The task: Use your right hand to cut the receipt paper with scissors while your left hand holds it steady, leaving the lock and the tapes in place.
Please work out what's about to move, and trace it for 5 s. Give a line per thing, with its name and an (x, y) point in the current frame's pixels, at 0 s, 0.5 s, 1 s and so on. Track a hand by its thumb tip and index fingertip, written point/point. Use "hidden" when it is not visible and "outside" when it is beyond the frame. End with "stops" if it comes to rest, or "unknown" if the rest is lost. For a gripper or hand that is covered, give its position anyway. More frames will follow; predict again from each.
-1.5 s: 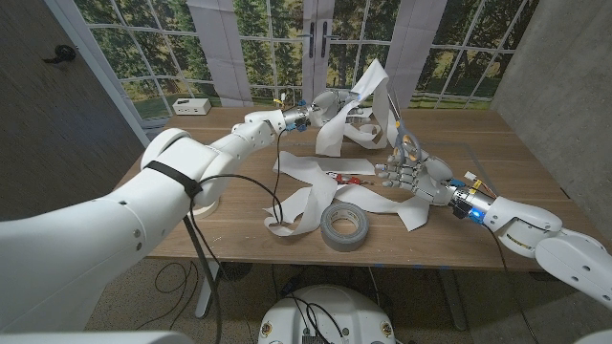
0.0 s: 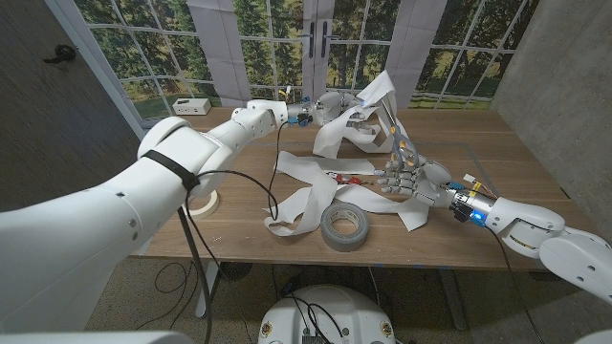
left robot hand: (363, 101)/(372, 106) (364, 102)/(372, 107) (364, 103)/(373, 108) (365, 103)/(374, 108) (367, 104)/(375, 108) (369, 105)/(377, 109) (372, 106)/(379, 110) (374, 108)/(381, 113) (377, 111)/(382, 116) (378, 113)/(383, 118) (380, 116)/(385, 121)

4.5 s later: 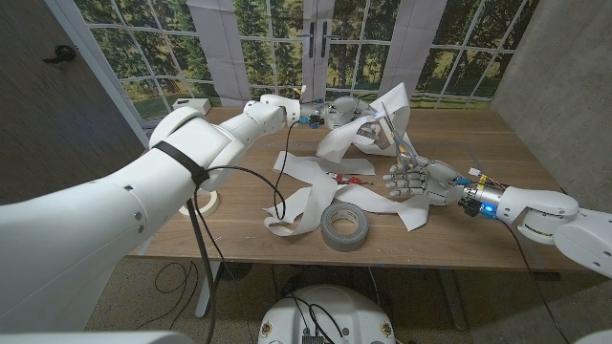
right robot hand: (408, 157)/(383, 176) (409, 158)/(384, 178) (409, 158)/(385, 178) (409, 158)/(385, 177) (404, 161)/(384, 178) (401, 165)/(384, 179) (398, 169)/(383, 181) (397, 171)/(384, 182) (399, 171)/(387, 181) (399, 169)/(387, 180) (397, 166)/(386, 177)

